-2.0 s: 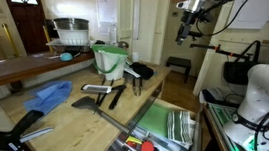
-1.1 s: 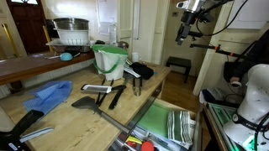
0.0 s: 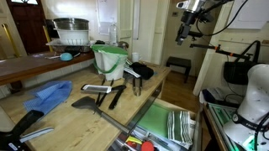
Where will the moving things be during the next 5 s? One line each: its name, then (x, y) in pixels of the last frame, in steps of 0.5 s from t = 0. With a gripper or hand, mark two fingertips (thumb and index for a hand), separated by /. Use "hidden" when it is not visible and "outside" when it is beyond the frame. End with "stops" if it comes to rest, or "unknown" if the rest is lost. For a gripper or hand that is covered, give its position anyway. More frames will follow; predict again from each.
human hand: outside (244, 86)/(240, 88) (236, 46)/(232, 47) (256, 46)/(251, 47) outside outside outside outside outside outside outside
gripper: (177, 42)/(179, 45) (177, 42)/(179, 45) (177, 42)/(179, 45) (179, 44)/(181, 48) (197, 59)/(197, 66) (208, 70)/(212, 77) (210, 77)/(216, 83) (201, 78)/(204, 84) (194, 89)/(196, 99) (193, 99)/(194, 112) (193, 101)/(194, 113)

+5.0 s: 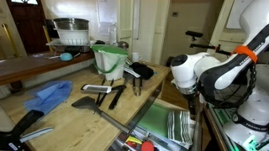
human hand: outside outside (257, 48)/(255, 52) (256, 41)/(253, 44) outside outside outside outside outside outside outside
gripper: (193, 101)/(194, 113) (179, 105)/(177, 117) (174, 119)/(174, 132) (180, 126)/(183, 139) (184, 126)/(187, 139) (186, 126)/(189, 140) (187, 127)/(191, 140) stops

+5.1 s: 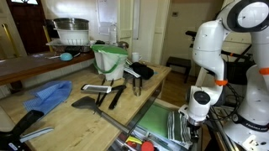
human hand: outside outside outside outside outside outside outside outside outside (234, 82)/(230, 84) (240, 84)/(236, 86)

